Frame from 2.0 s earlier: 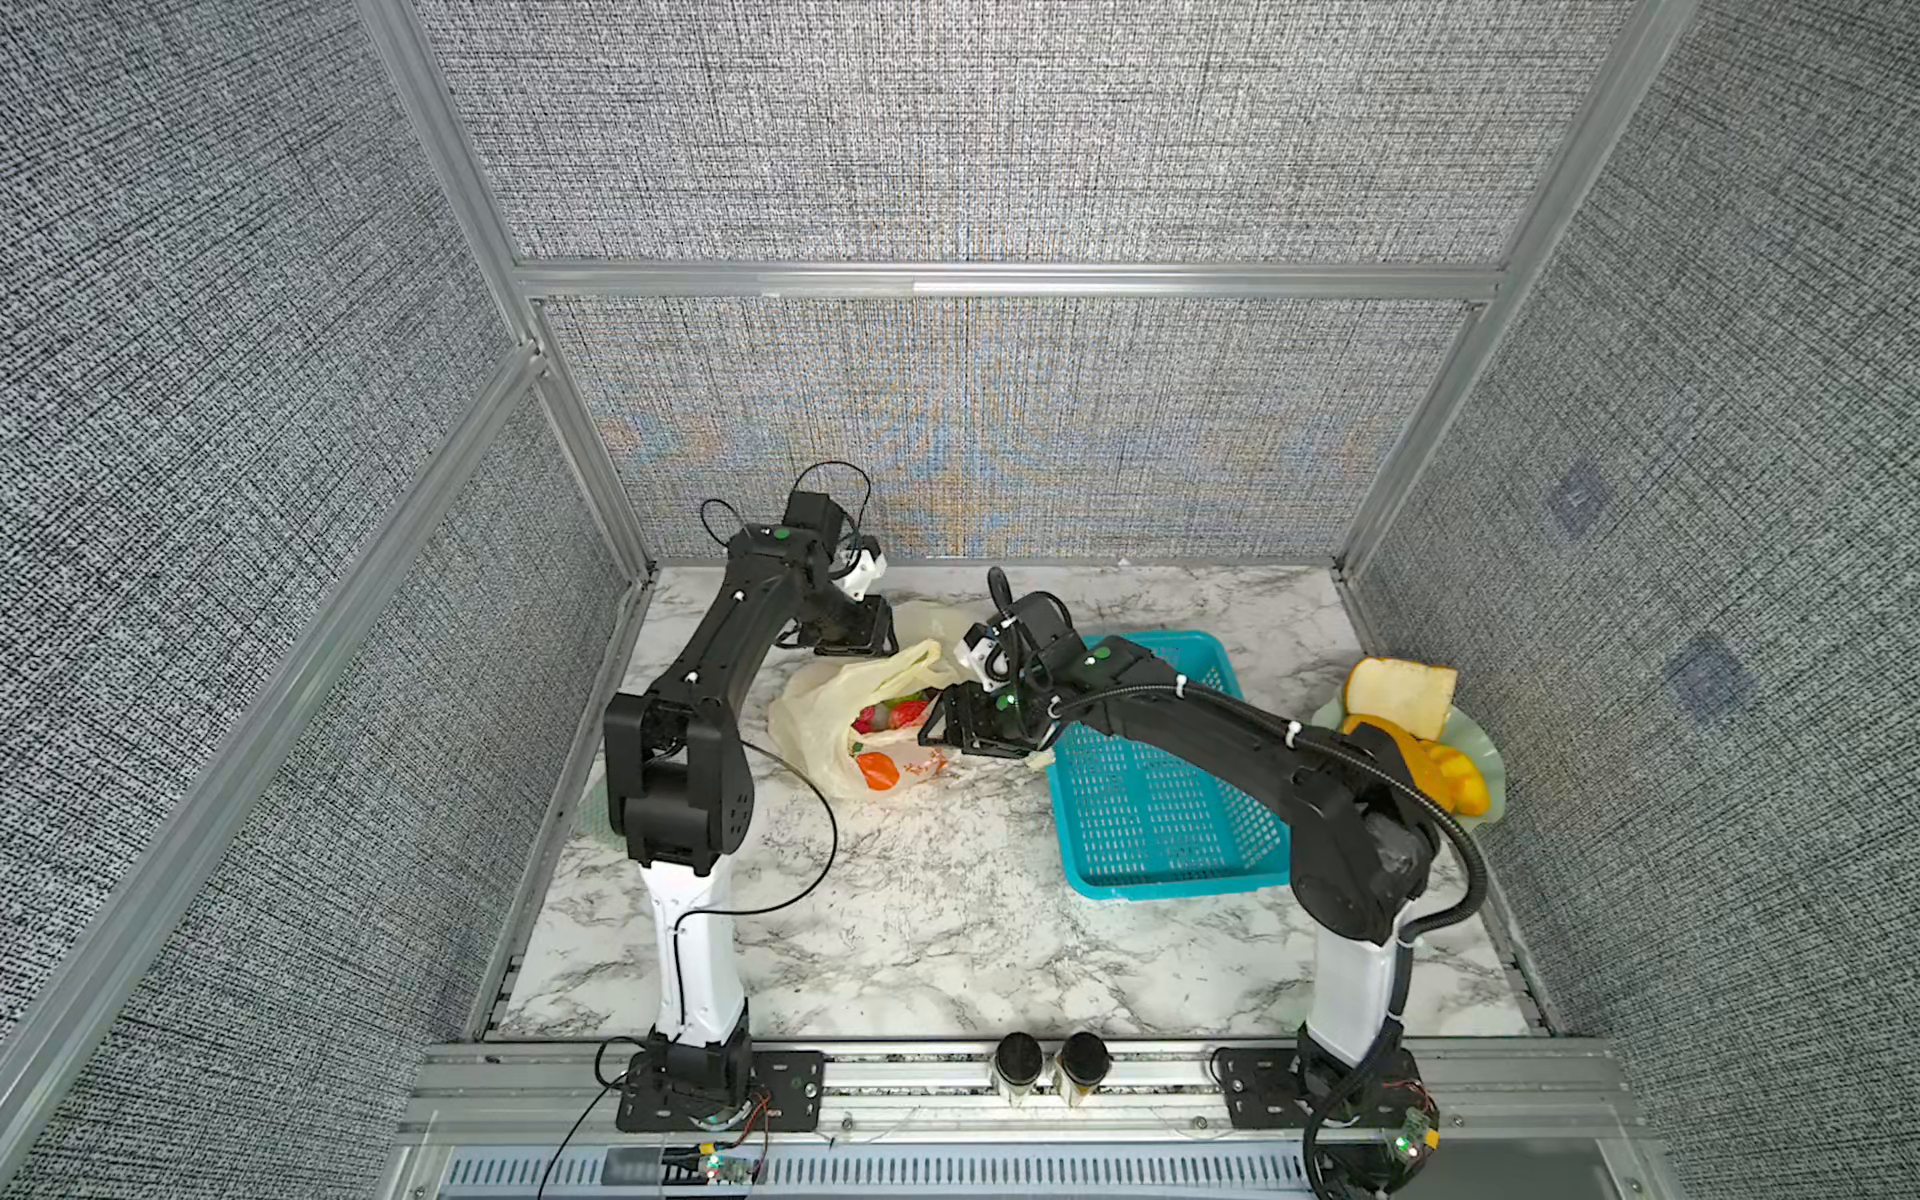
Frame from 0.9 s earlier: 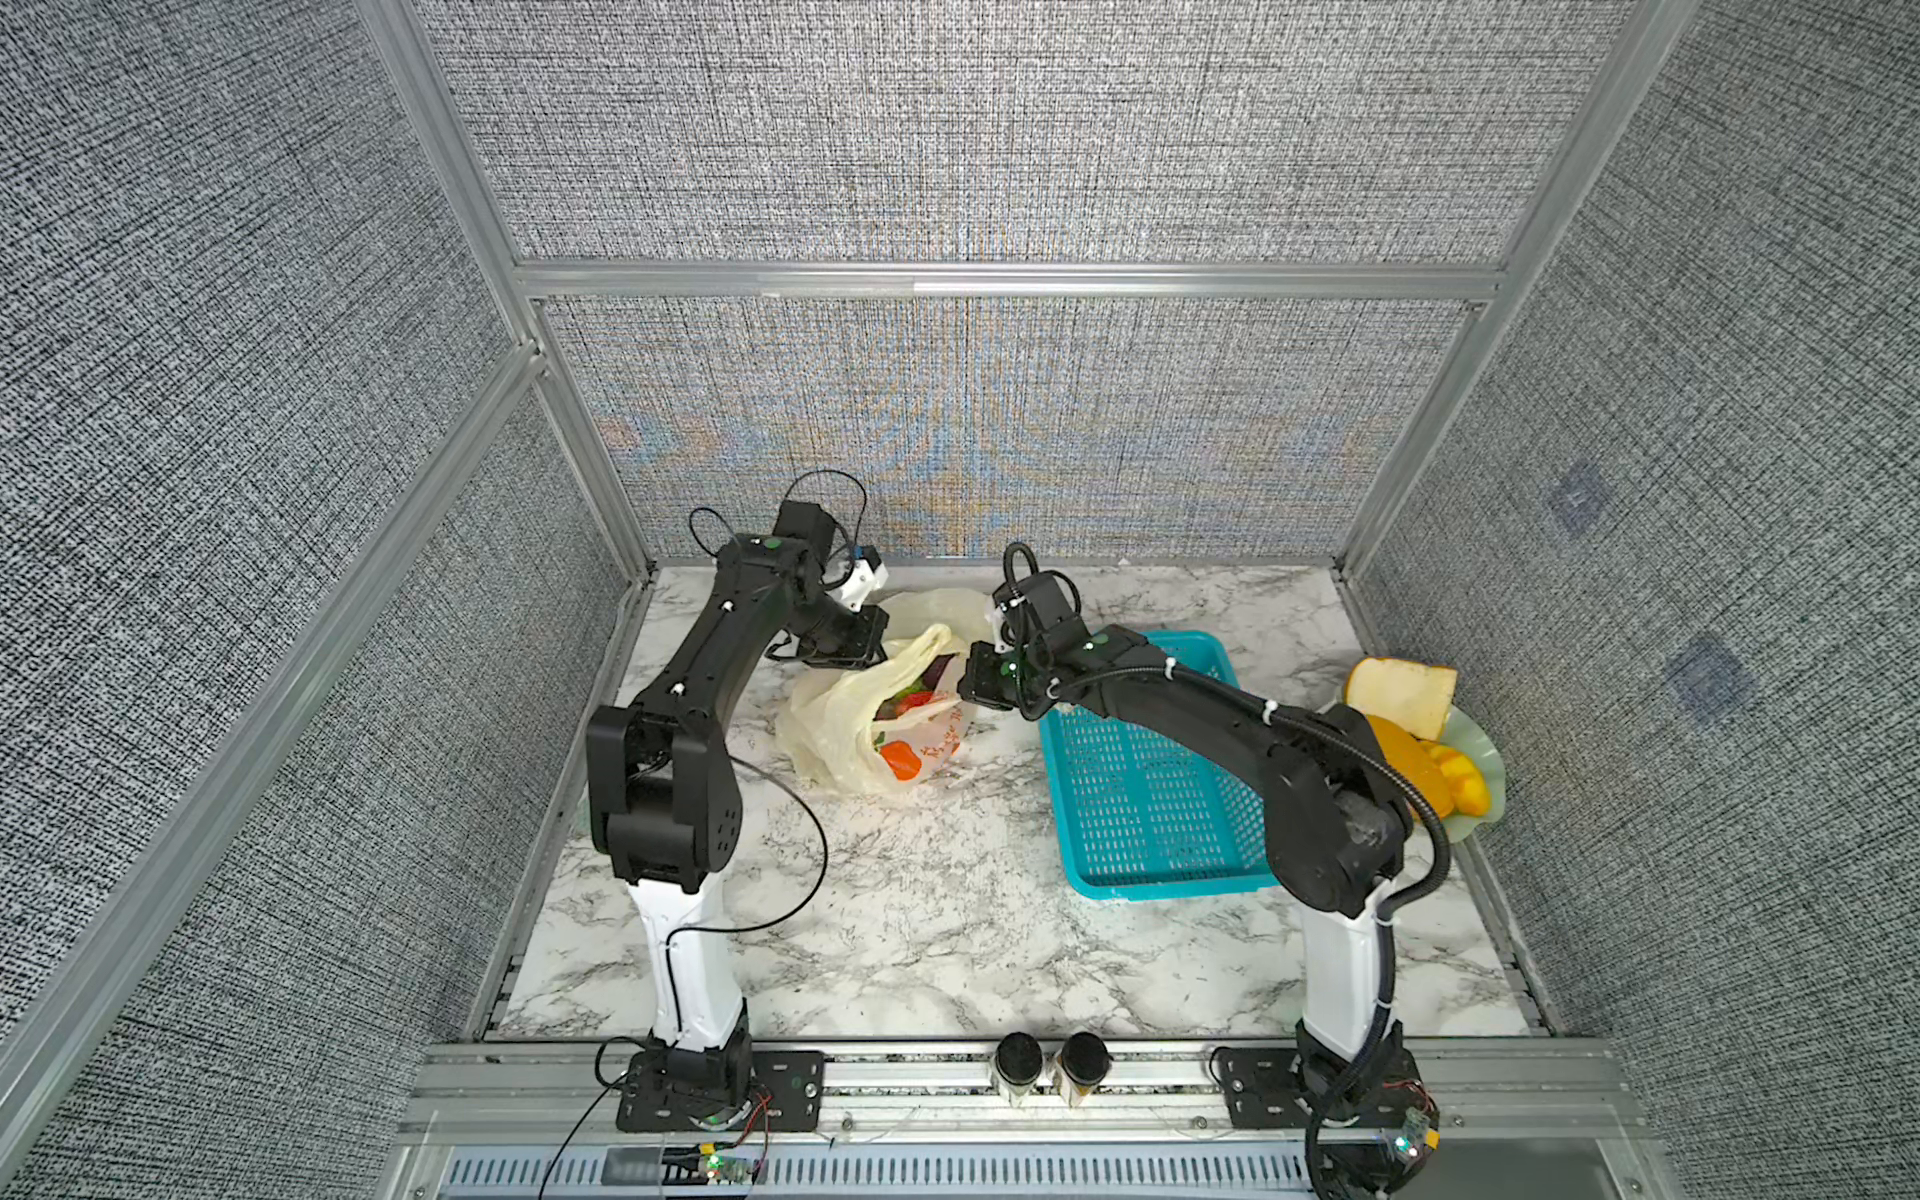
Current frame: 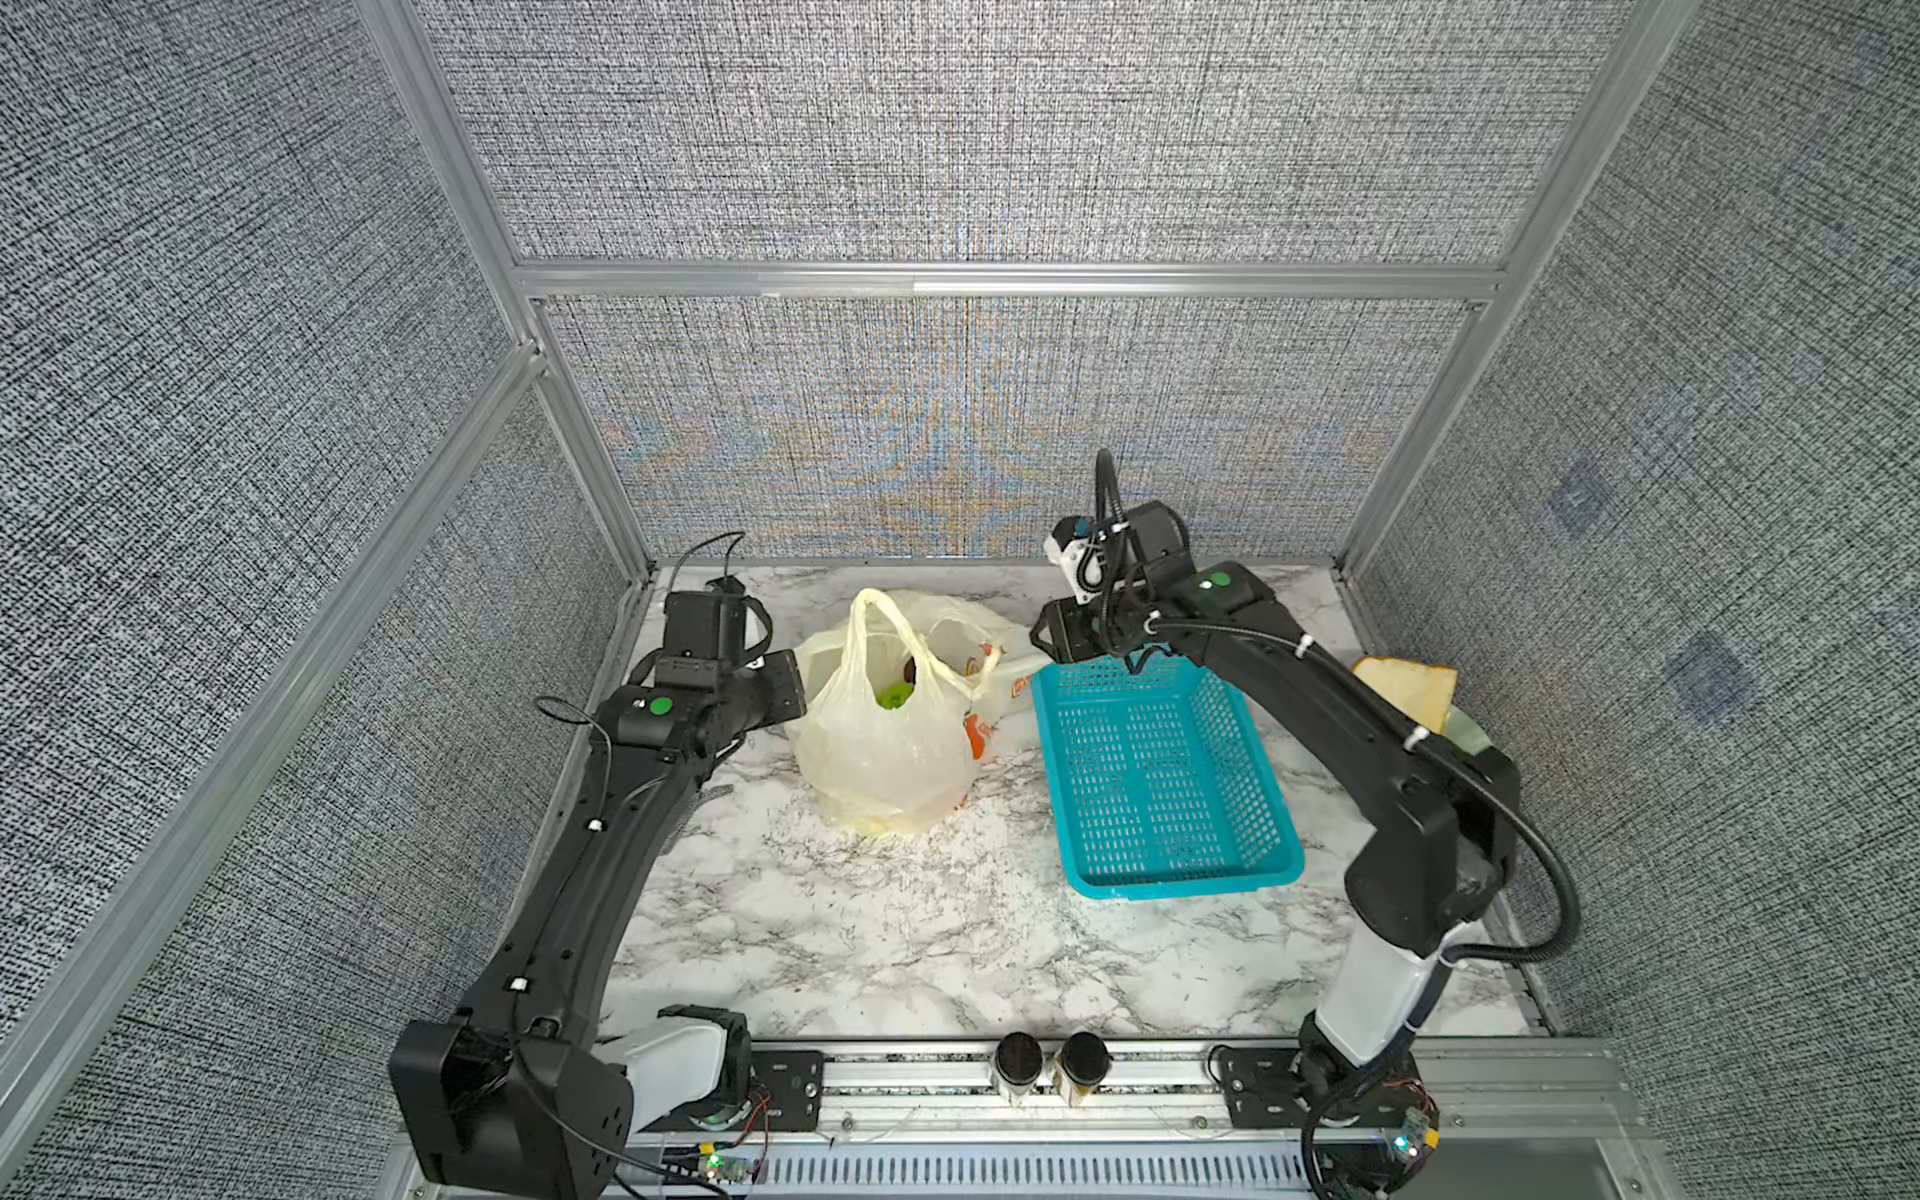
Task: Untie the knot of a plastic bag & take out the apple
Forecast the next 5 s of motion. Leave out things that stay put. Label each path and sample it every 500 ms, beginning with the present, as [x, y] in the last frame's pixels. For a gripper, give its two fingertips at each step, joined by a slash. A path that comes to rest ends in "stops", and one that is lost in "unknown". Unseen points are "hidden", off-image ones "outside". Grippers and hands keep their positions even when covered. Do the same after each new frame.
pale yellow plastic bag: [900, 714] [903, 714] [906, 714] [906, 717] [912, 728] [909, 741] [915, 747] stops
robot's left gripper: [785, 683]/[787, 683] [809, 667]/[811, 667] [815, 663]/[817, 662] [814, 674]/[814, 674] [817, 721]/[817, 721] [814, 744]/[815, 744] [818, 743]/[819, 742] [839, 771]/[840, 771] [846, 766]/[846, 766] stops
robot's right gripper: [1032, 638]/[1061, 630] [916, 598]/[951, 587] [899, 622]/[900, 622] [928, 786]/[928, 785] [964, 903]/[964, 902] [946, 829]/[958, 797] [898, 794]/[908, 784] [882, 760]/[918, 737] [868, 739]/[907, 719] [866, 763]/[903, 744] [891, 731]/[913, 720]

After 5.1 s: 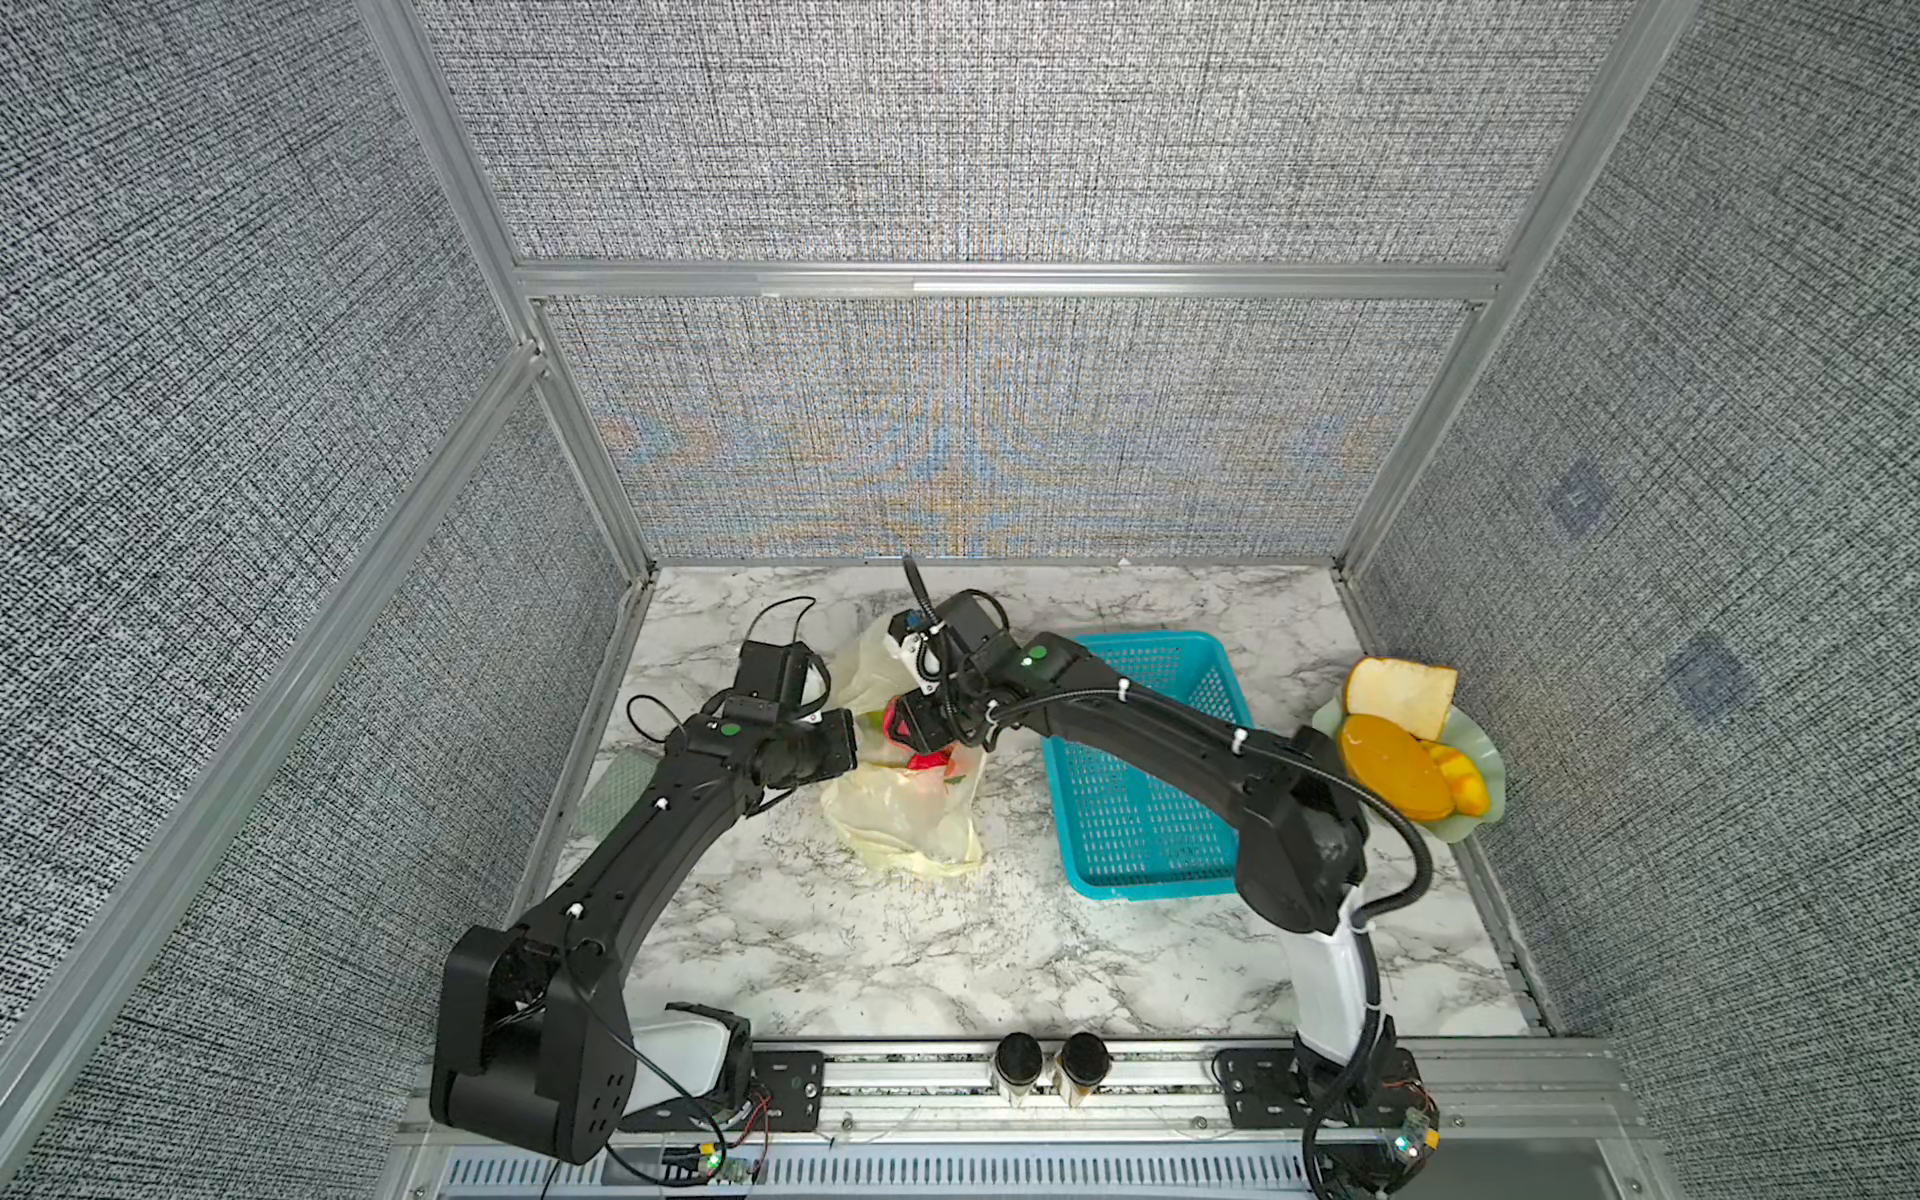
pinkish-red apple: [909, 720] [1006, 708] [1158, 708] [1146, 735] [1140, 741] hidden [1140, 744] stops
robot's left gripper: [849, 749]/[849, 749] [850, 733]/[851, 733] [850, 730]/[850, 730] [836, 721]/[850, 718] [841, 687]/[854, 686] [864, 681]/[877, 682] [877, 676]/[902, 685] [924, 656]/[954, 673] [938, 648]/[960, 661] [917, 621]/[918, 621] [896, 617]/[897, 617]
robot's right gripper: [895, 731]/[919, 719] [989, 715]/[1007, 702] [1140, 704]/[1172, 705] [1122, 734]/[1165, 733] [1063, 701]/[1101, 701] [994, 752]/[1024, 755] [961, 651]/[961, 651] [934, 601]/[934, 601] [918, 603]/[918, 604] [937, 606]/[944, 614] [901, 708]/[913, 701]

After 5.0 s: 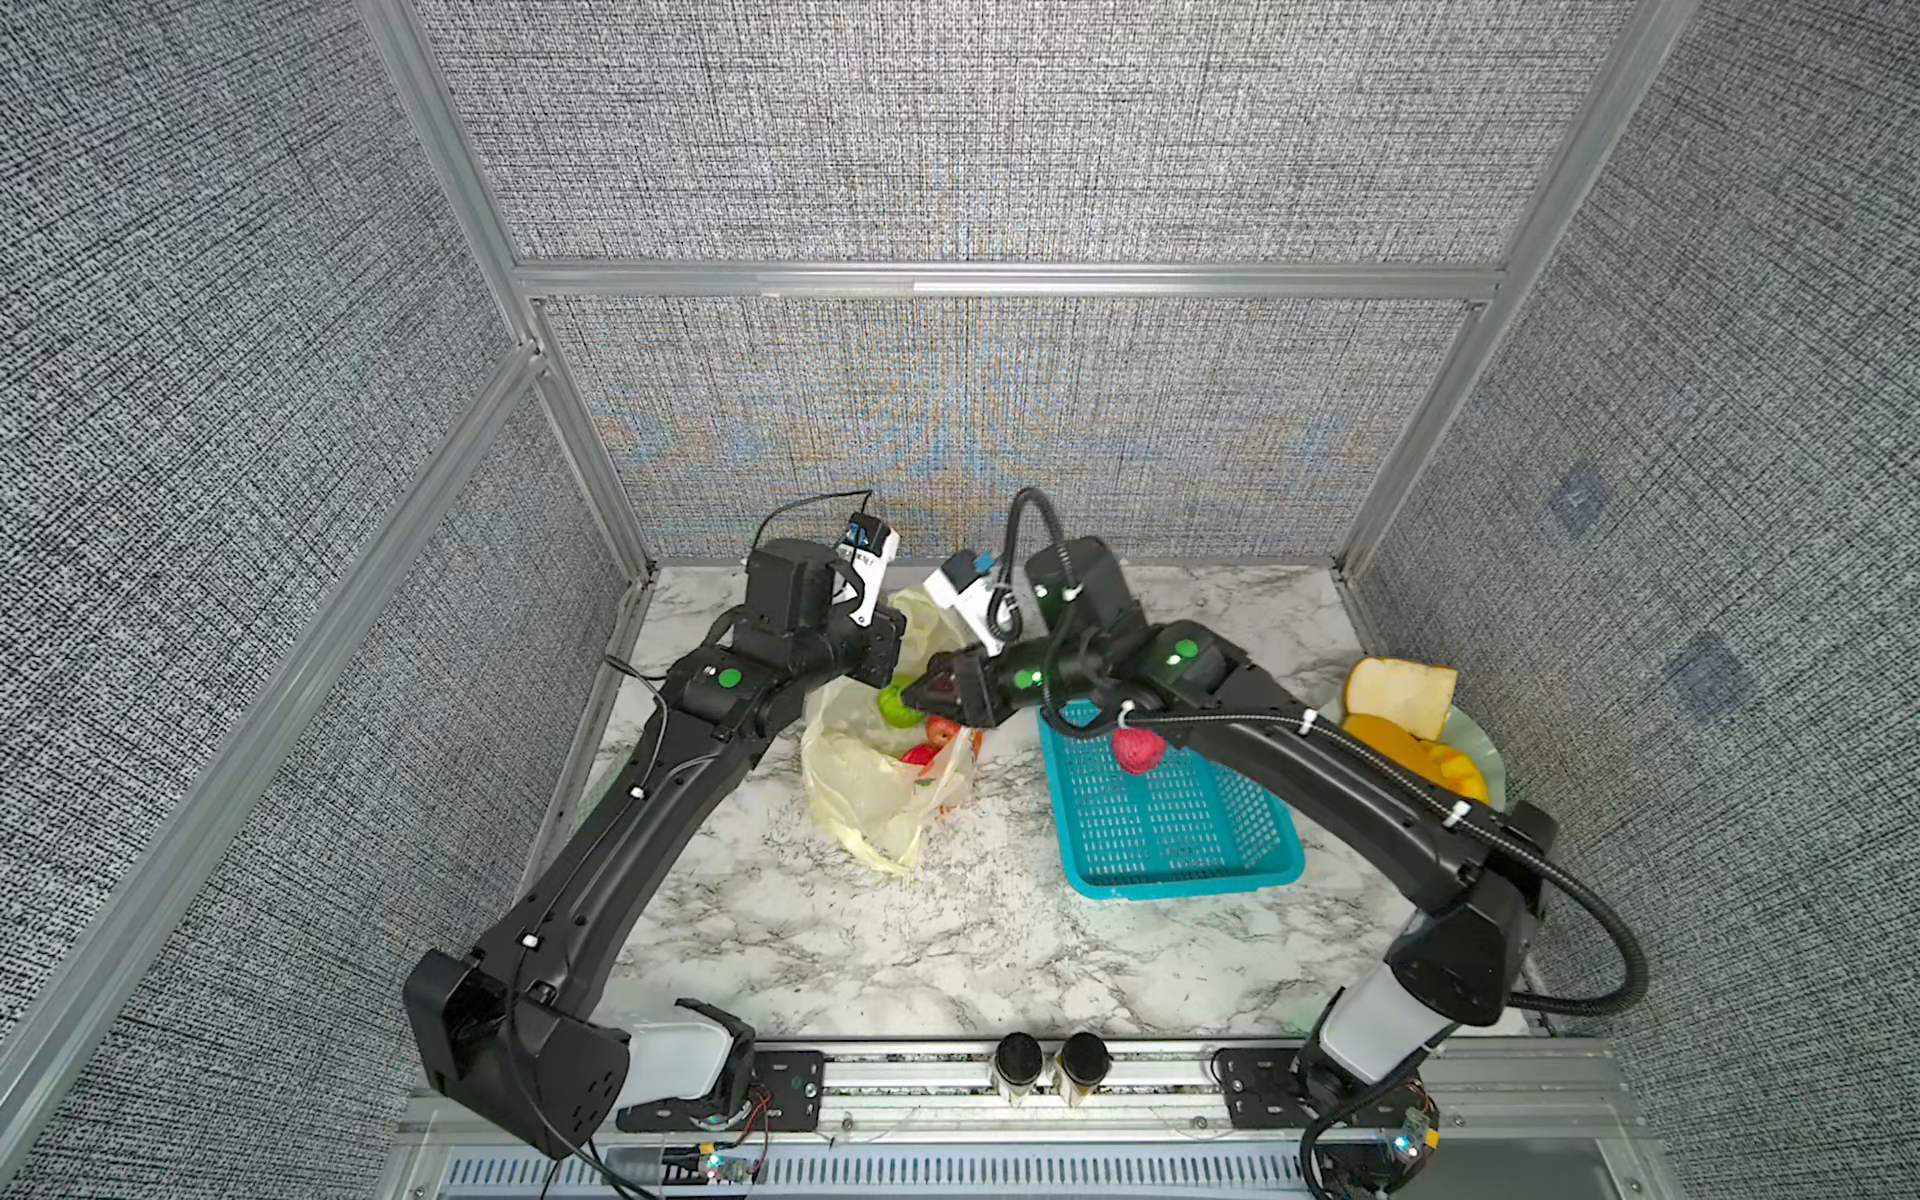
robot's left gripper: [895, 615]/[895, 615] [878, 646]/[879, 646] [855, 640]/[856, 640] stops
robot's right gripper: [907, 694]/[918, 688] [923, 760]/[934, 753] [990, 853]/[999, 845] [920, 758]/[935, 746] [914, 774]/[944, 755] [916, 772]/[951, 751] [936, 744]/[946, 739] [919, 767]/[938, 754] [871, 728]/[918, 703] [869, 723]/[912, 699] [898, 704]/[920, 692]

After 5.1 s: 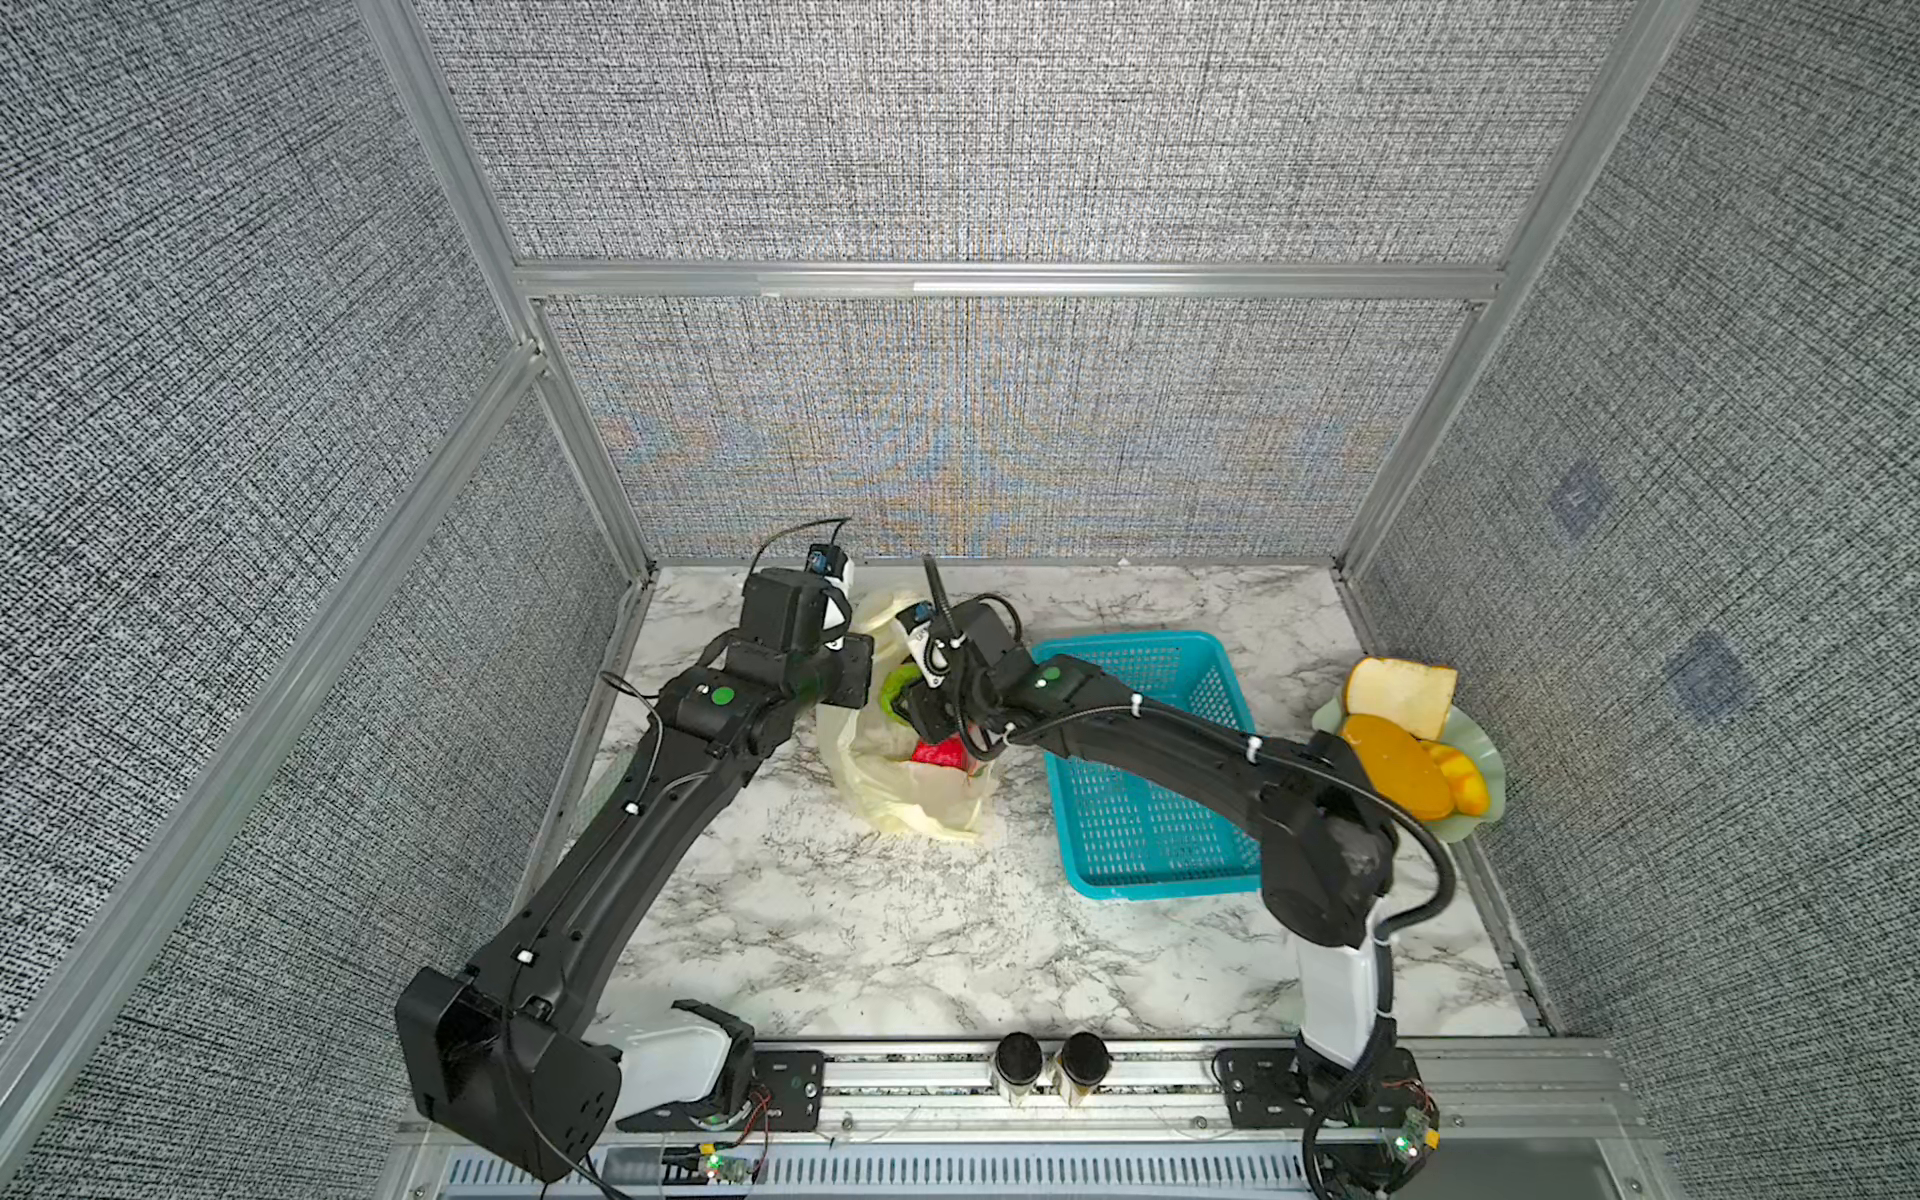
pale yellow plastic bag: [906, 723] [906, 720] [908, 722] [911, 725] [912, 725] [914, 727] [920, 742] [929, 755] [938, 753] [933, 750] [936, 768]
green apple: [912, 693] [945, 678] [1088, 715] [1106, 770] [1099, 809] stops
robot's left gripper: [850, 647]/[851, 647] [851, 643]/[852, 643] [849, 643]/[850, 643] [852, 652]/[852, 652] [858, 665]/[858, 665] [866, 655]/[866, 655] [860, 656]/[861, 656] [856, 662]/[857, 662] [851, 680]/[852, 680] [838, 676]/[851, 678] [842, 659]/[889, 659]
robot's right gripper: [900, 701]/[923, 688] [941, 690]/[963, 674] [1096, 691]/[1127, 685] [1096, 776]/[1133, 770] [1002, 698]/[1033, 685] [904, 739]/[920, 730] [951, 795]/[973, 781] [973, 867]/[998, 846] [961, 791]/[993, 770] [934, 821]/[957, 802] [935, 867]/[953, 843]

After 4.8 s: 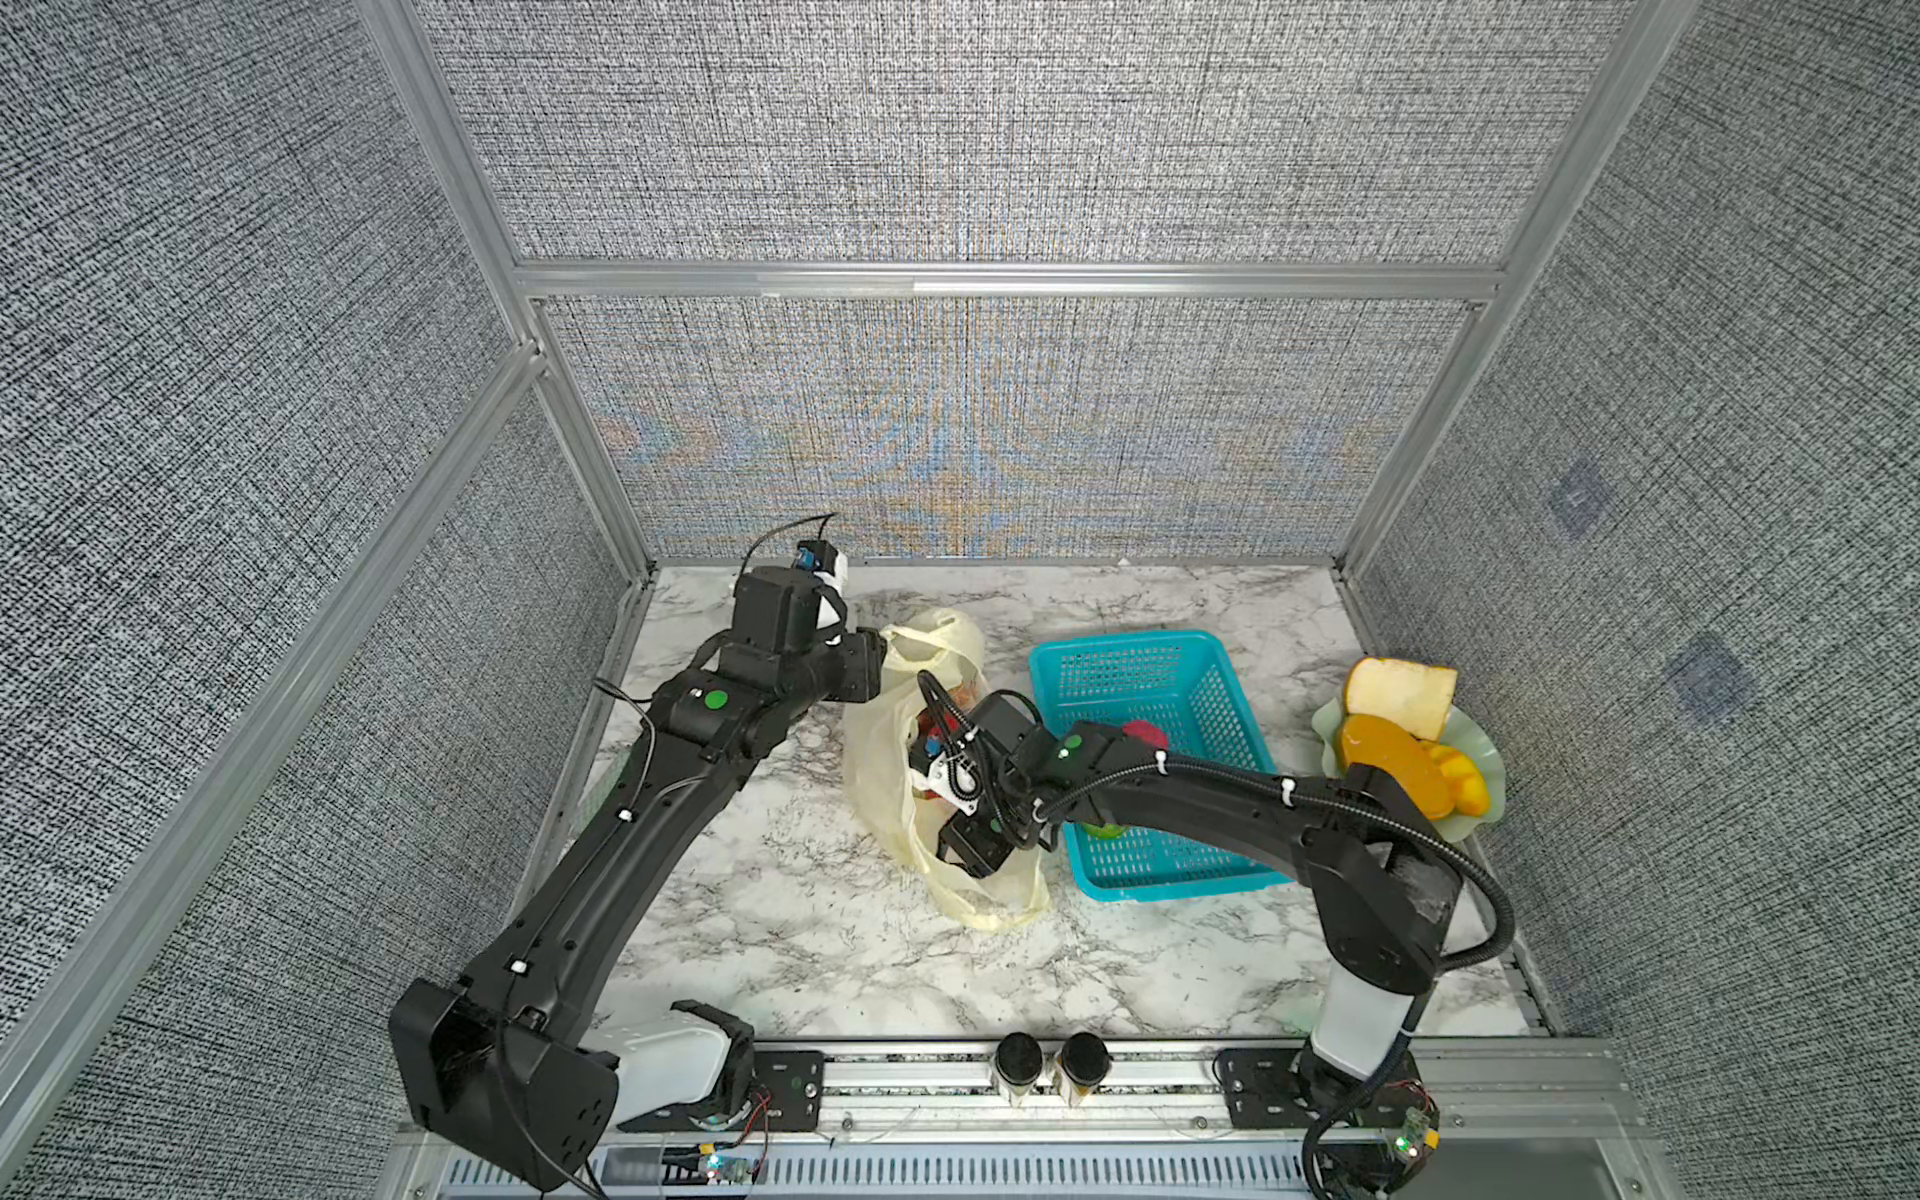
red apple with yellow patch: hidden hidden [969, 741] [962, 739] [960, 738] [954, 746] [951, 744] hidden hidden [945, 741] [954, 704]
robot's left gripper: [838, 643]/[883, 645] [847, 754]/[889, 746] [876, 731]/[917, 721] [900, 717]/[944, 716] [925, 731]/[935, 731] [874, 768]/[876, 767] [841, 746]/[843, 745] stops
robot's right gripper: [939, 866]/[958, 843] [957, 866]/[976, 841] [973, 802]/[997, 783] [962, 743]/[989, 731] [967, 726]/[995, 714] [954, 809]/[975, 789] [972, 796]/[995, 773] [916, 743]/[950, 719] [924, 746]/[973, 715] [930, 744]/[952, 730] [940, 696]/[955, 687]

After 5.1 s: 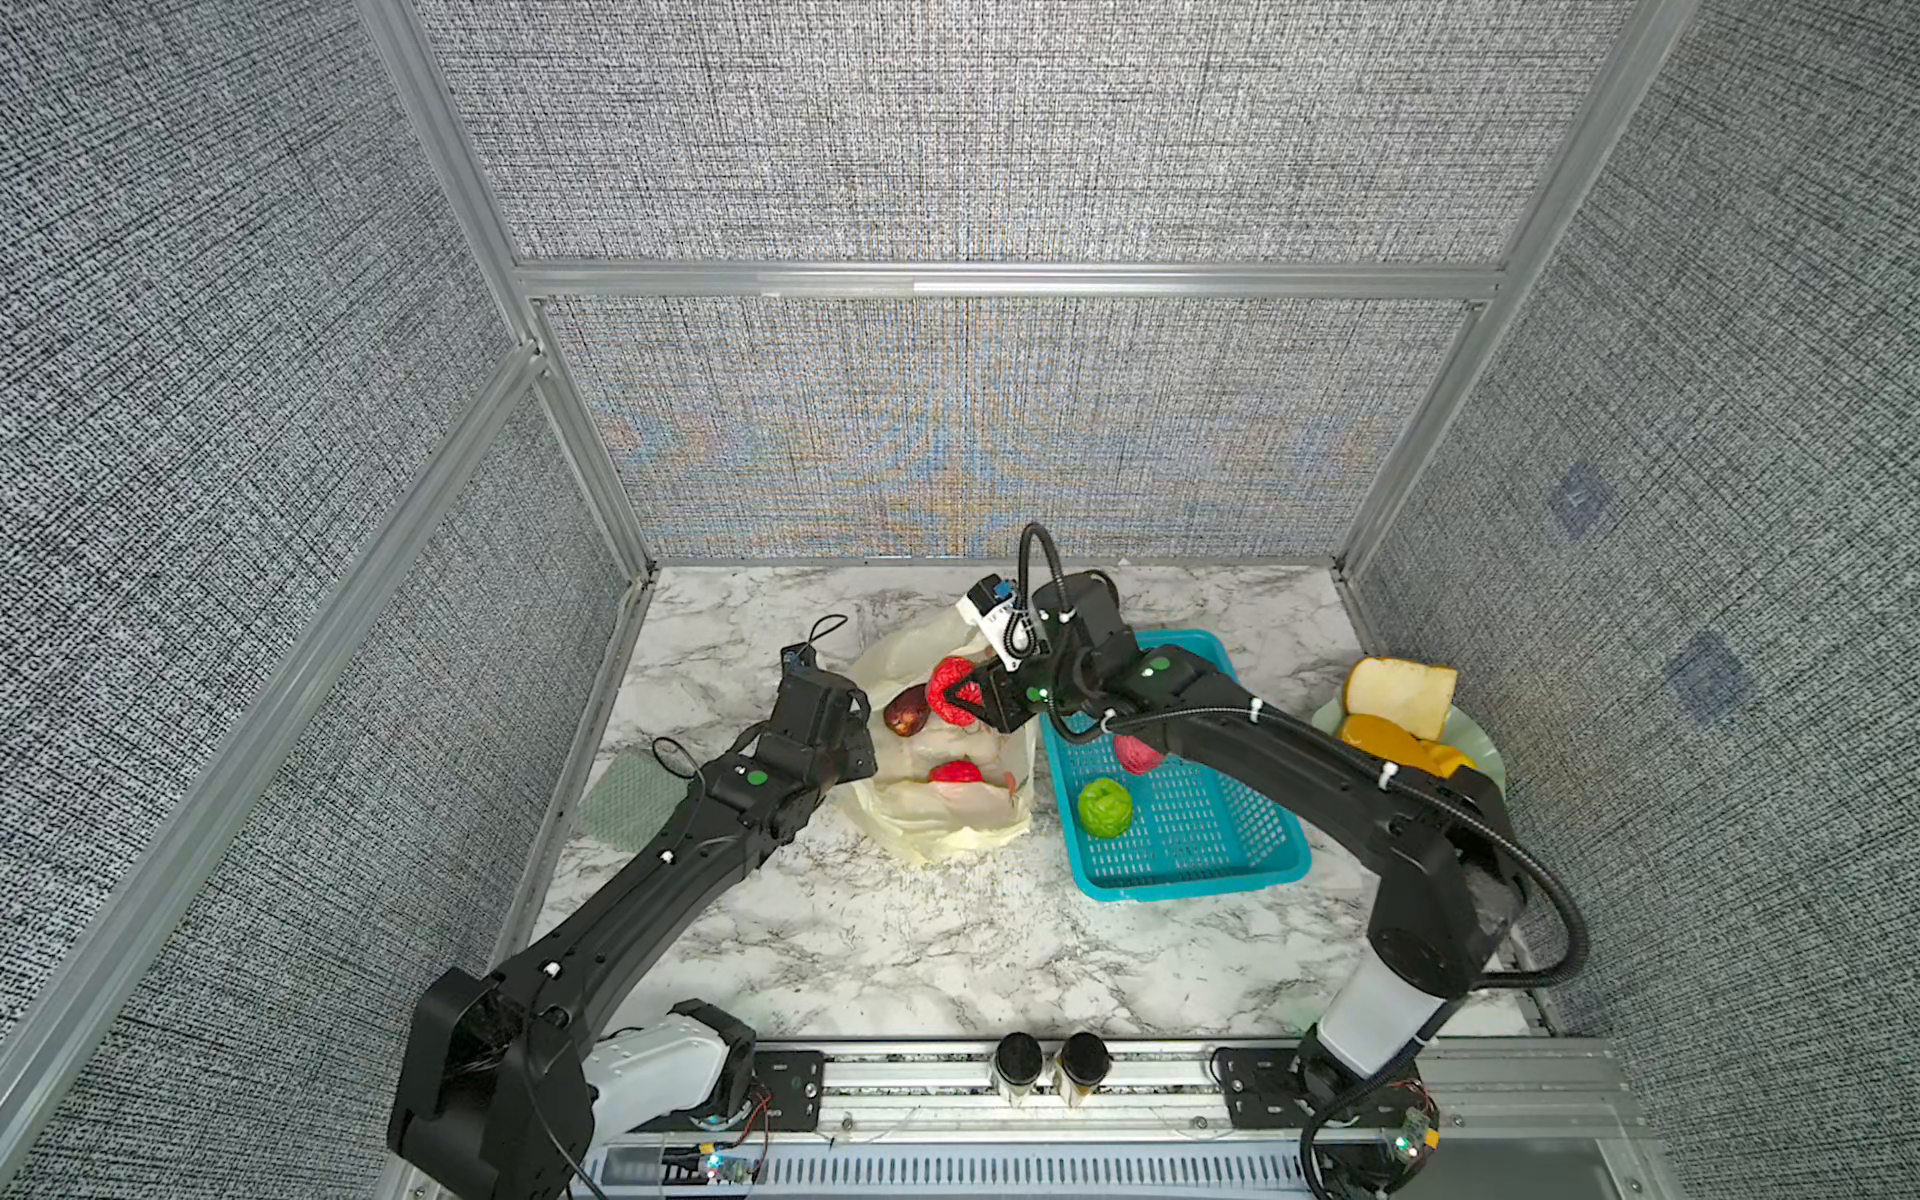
pinkish-red apple: [1143, 744] [1143, 744] [1148, 742] [1182, 726] hidden [1182, 723] stops
red apple with yellow patch: [957, 690] [1083, 702] [1128, 733] [1107, 756] hidden [1104, 750] stops
dark maroon fruit: [909, 711] [906, 714] [906, 717] [906, 717] [906, 717] [906, 720] hidden hidden [918, 708] [945, 693] [1015, 780]
robot's right gripper: [948, 694]/[961, 686] [1074, 703]/[1089, 696] [1114, 731]/[1134, 728] [1077, 703]/[1121, 697] [986, 761]/[1009, 743] [927, 762]/[958, 740] [884, 730]/[938, 697] [864, 714]/[921, 693] [906, 707]/[917, 703] [930, 693]/[942, 686] [1009, 788]/[1019, 775]

